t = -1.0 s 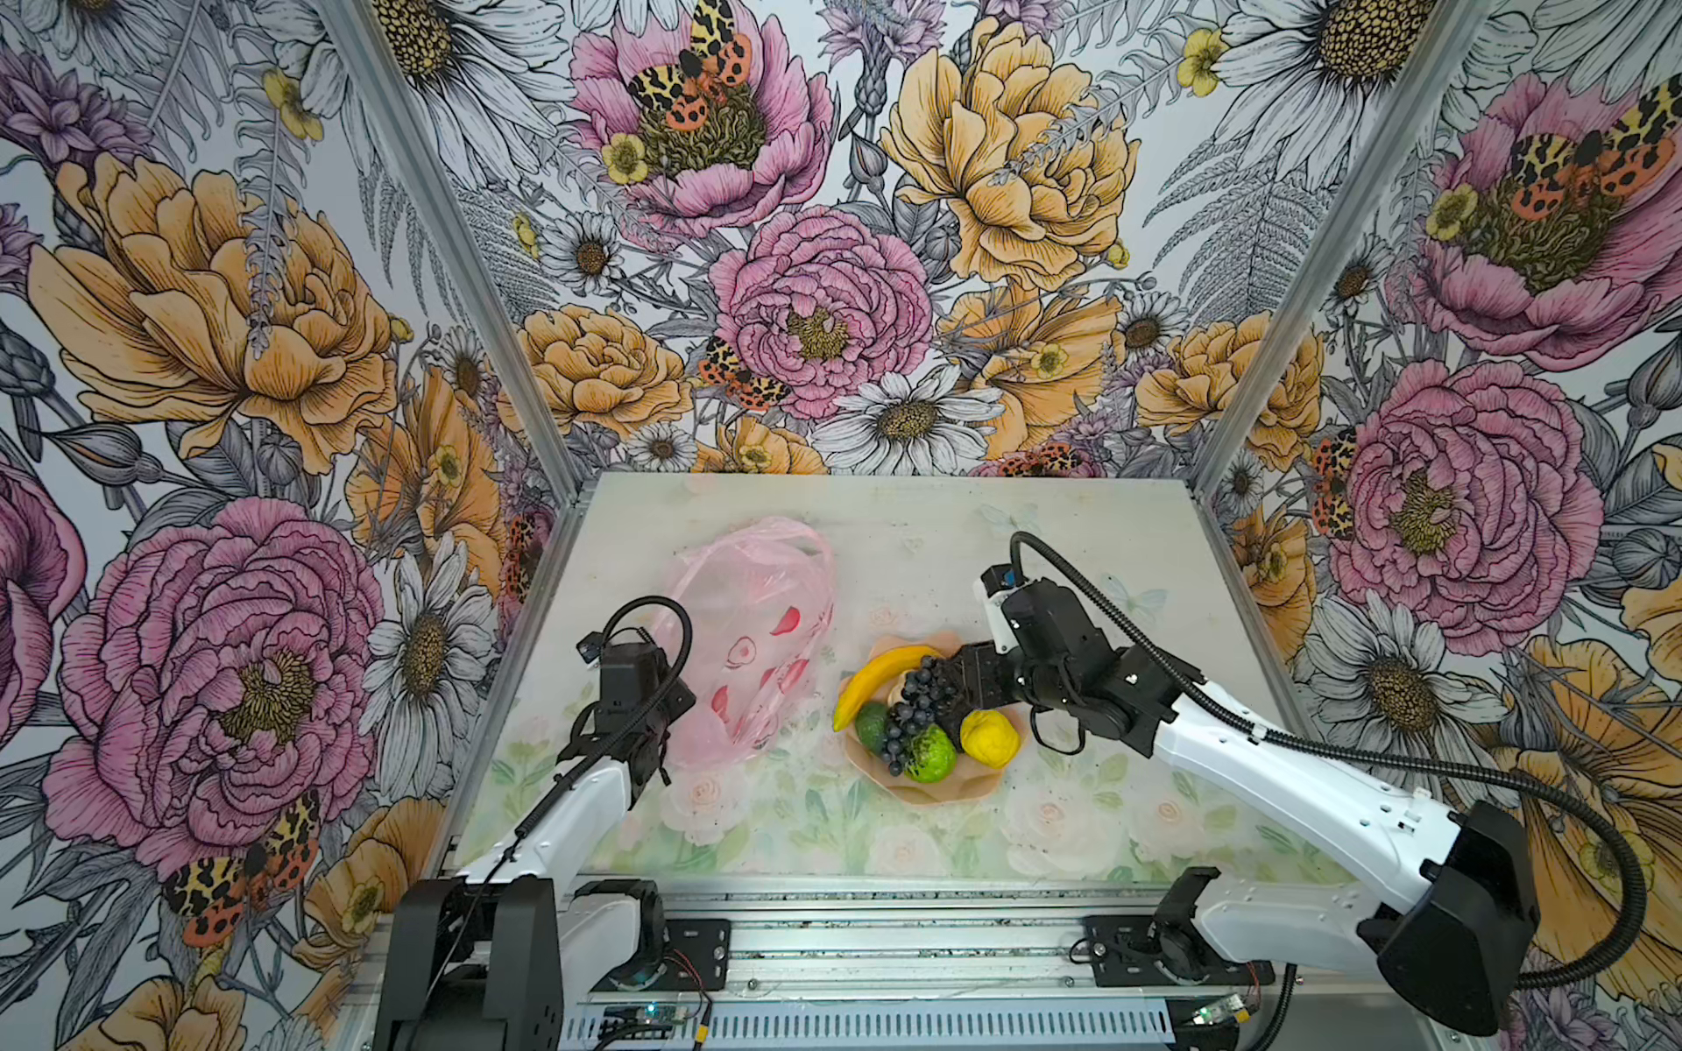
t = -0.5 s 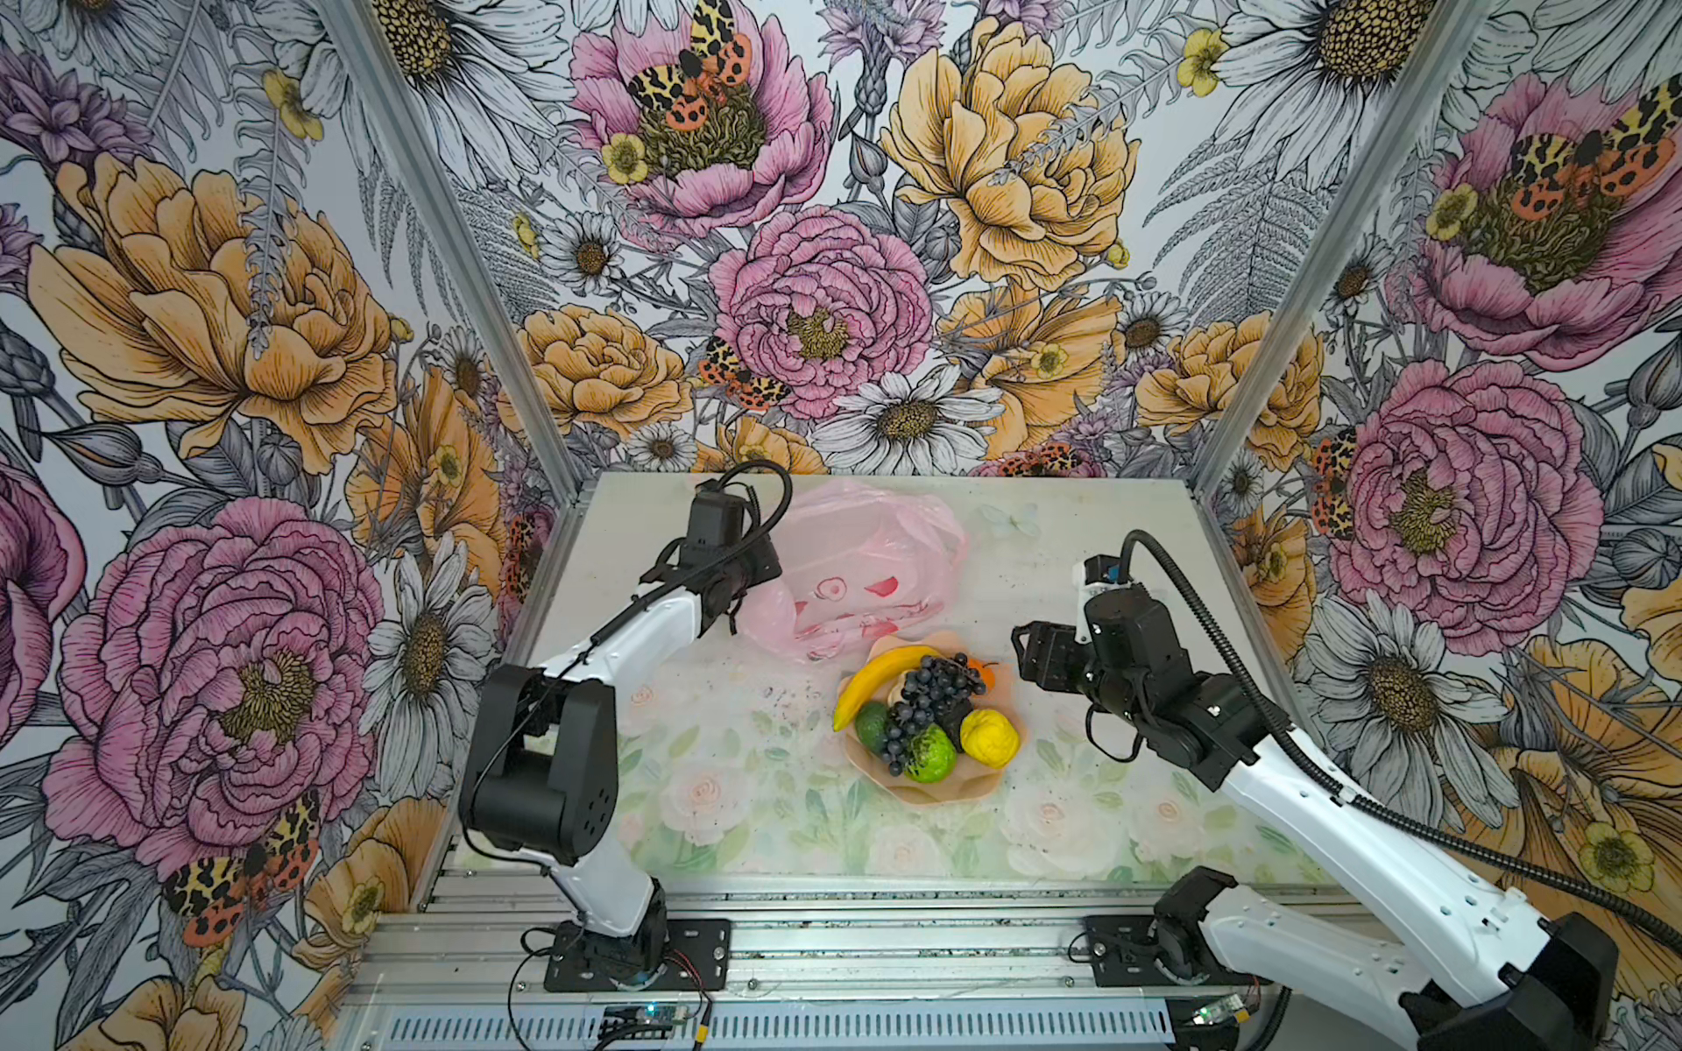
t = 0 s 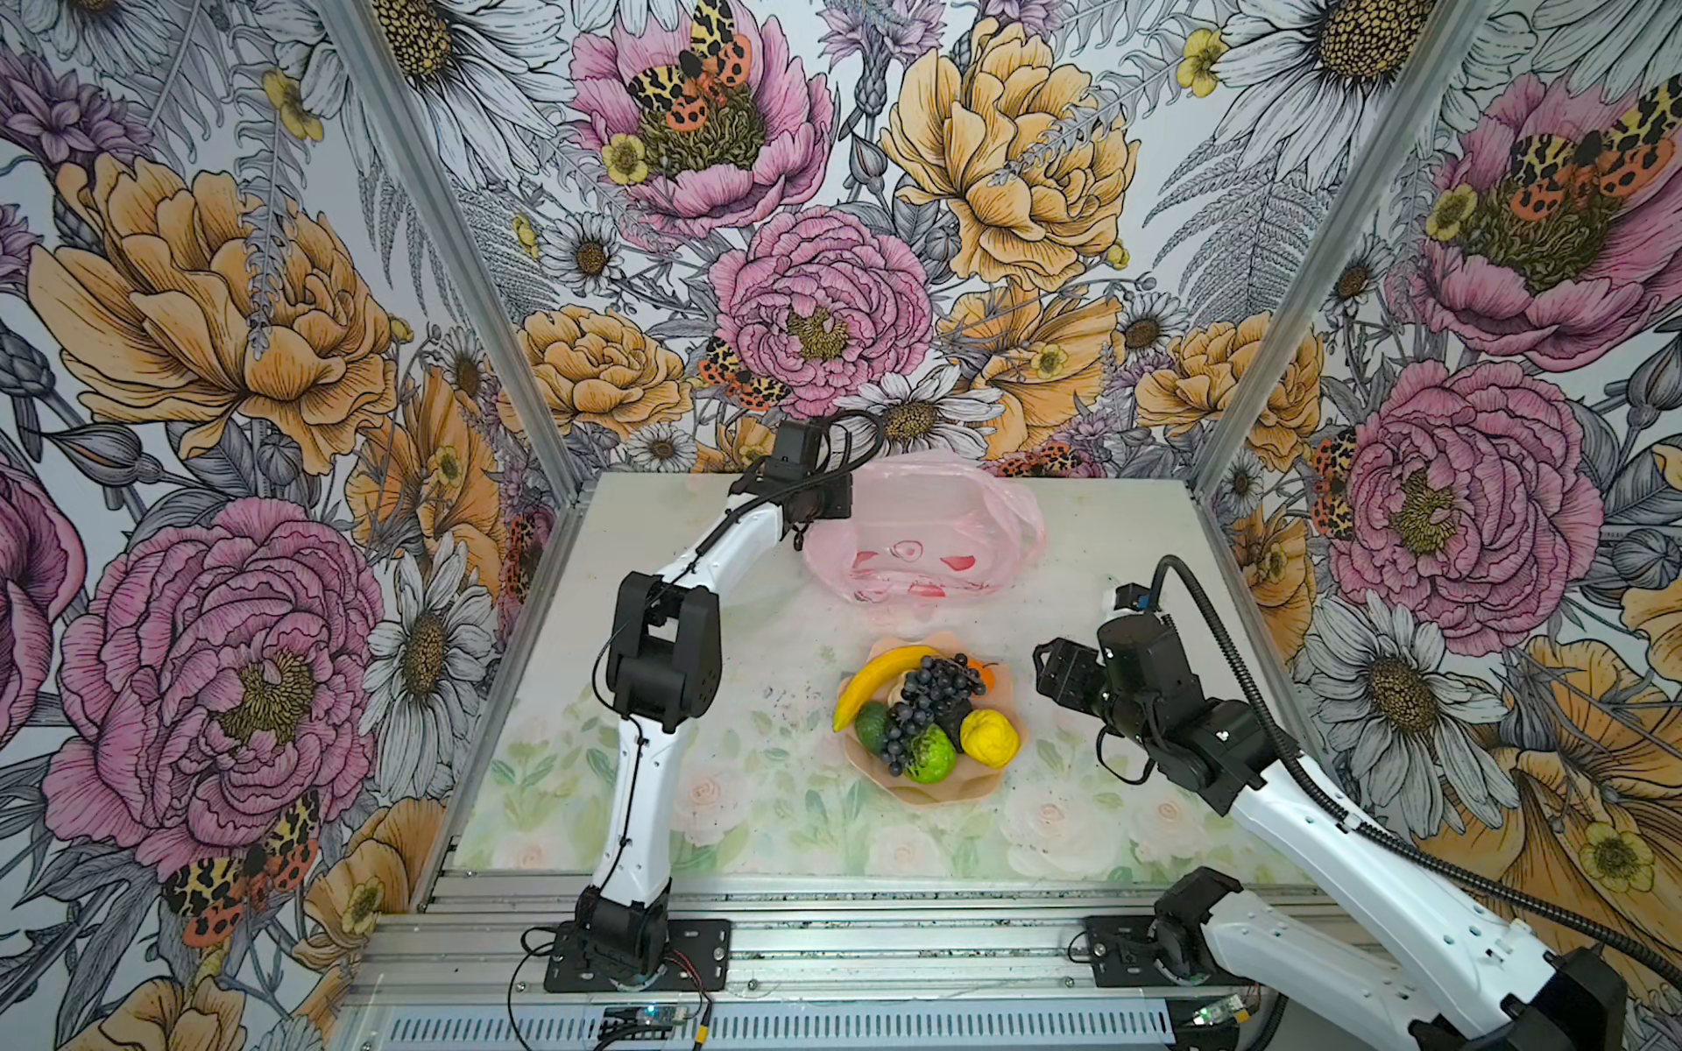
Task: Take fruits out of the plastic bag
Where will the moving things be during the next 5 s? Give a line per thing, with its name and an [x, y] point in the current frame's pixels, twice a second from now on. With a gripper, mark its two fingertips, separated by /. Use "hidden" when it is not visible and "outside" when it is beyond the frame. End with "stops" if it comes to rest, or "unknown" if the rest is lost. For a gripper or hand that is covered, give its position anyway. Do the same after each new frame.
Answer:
peach-coloured bowl of fruit: [930, 723] [930, 723] [930, 723] [930, 723] [930, 722] [927, 721] [920, 717] [899, 707] [886, 700] stops
robot's left gripper: [843, 492]/[843, 492] [835, 477]/[844, 477] [812, 469]/[860, 468] [758, 523]/[816, 508] [753, 609]/[808, 588] [798, 638]/[851, 622] [799, 642]/[851, 625] [772, 645]/[824, 625] [741, 647]/[792, 622] [706, 636]/[760, 607] [647, 618]/[712, 590]
robot's right gripper: [1037, 652]/[1086, 668] [1039, 664]/[1086, 686] [1030, 670]/[1088, 701] [992, 707]/[1046, 732] [981, 715]/[1033, 743] [959, 714]/[1008, 743] [939, 712]/[987, 740] [910, 695]/[959, 719] [902, 690]/[952, 711] [953, 679]/[1002, 699] [1044, 590]/[1100, 614]

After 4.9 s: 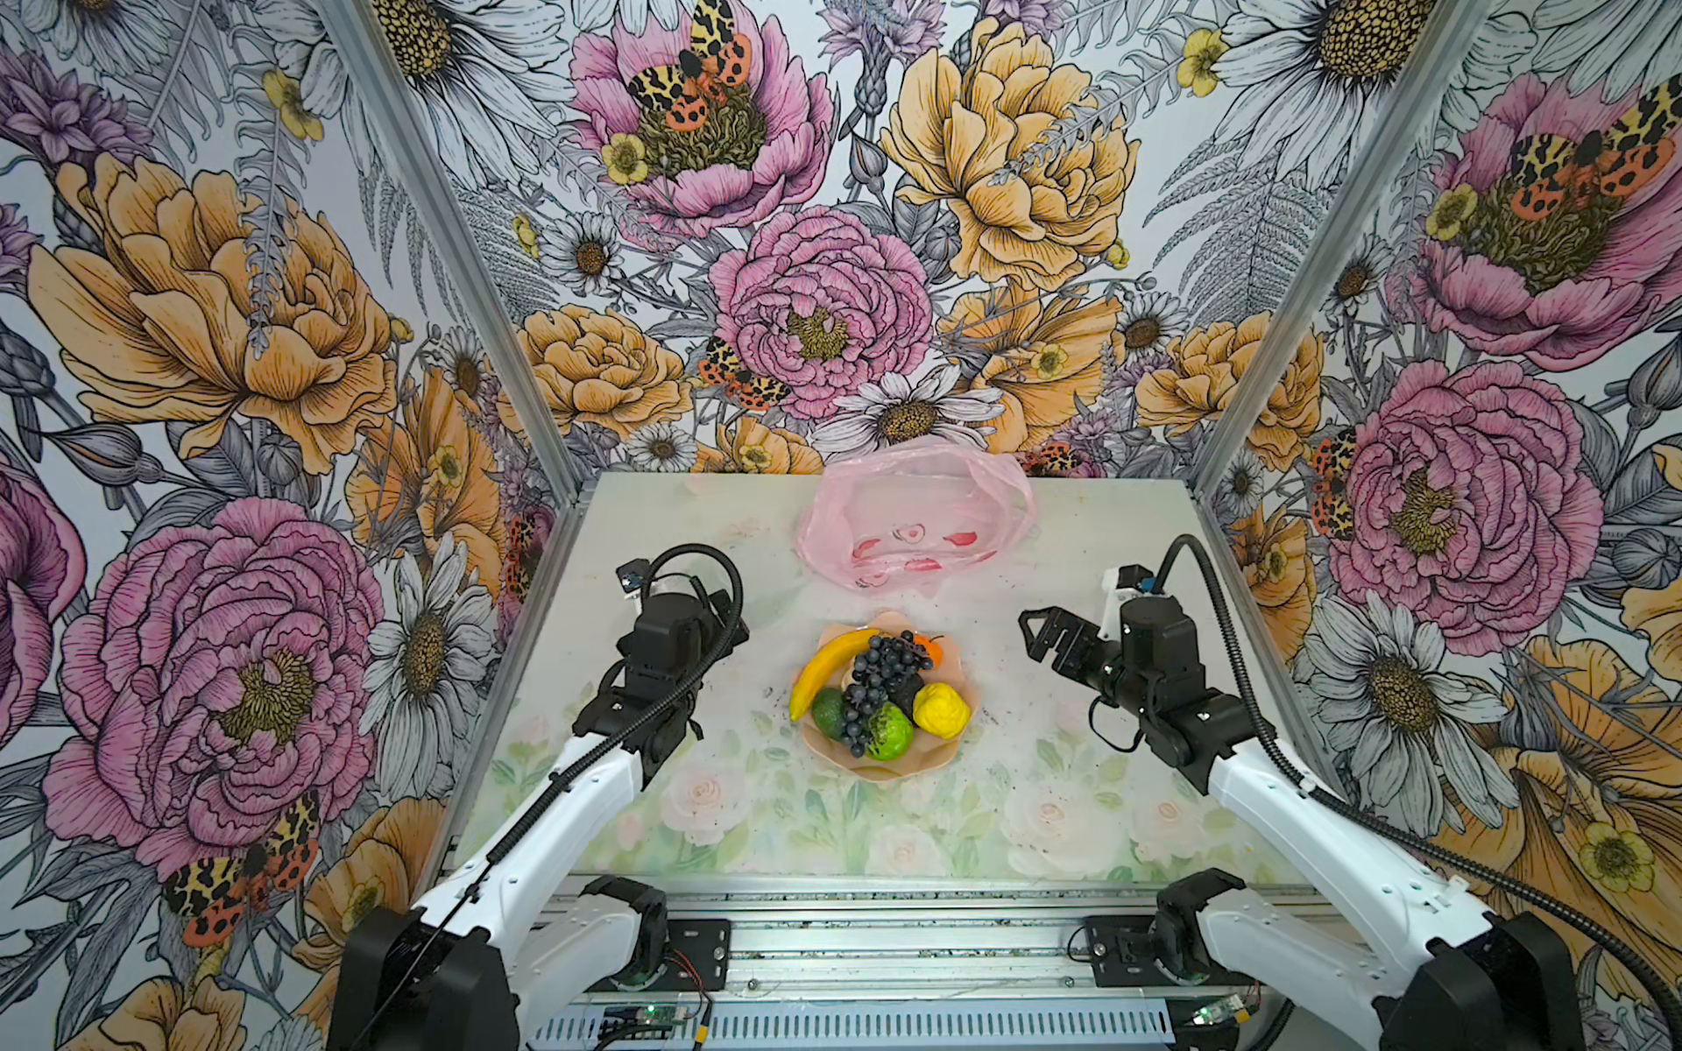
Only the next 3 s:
robot's left gripper: [662, 624]/[724, 595] [619, 615]/[687, 593] stops
robot's right gripper: [1022, 617]/[1074, 641] [1104, 566]/[1175, 585] [1111, 613]/[1181, 628] stops

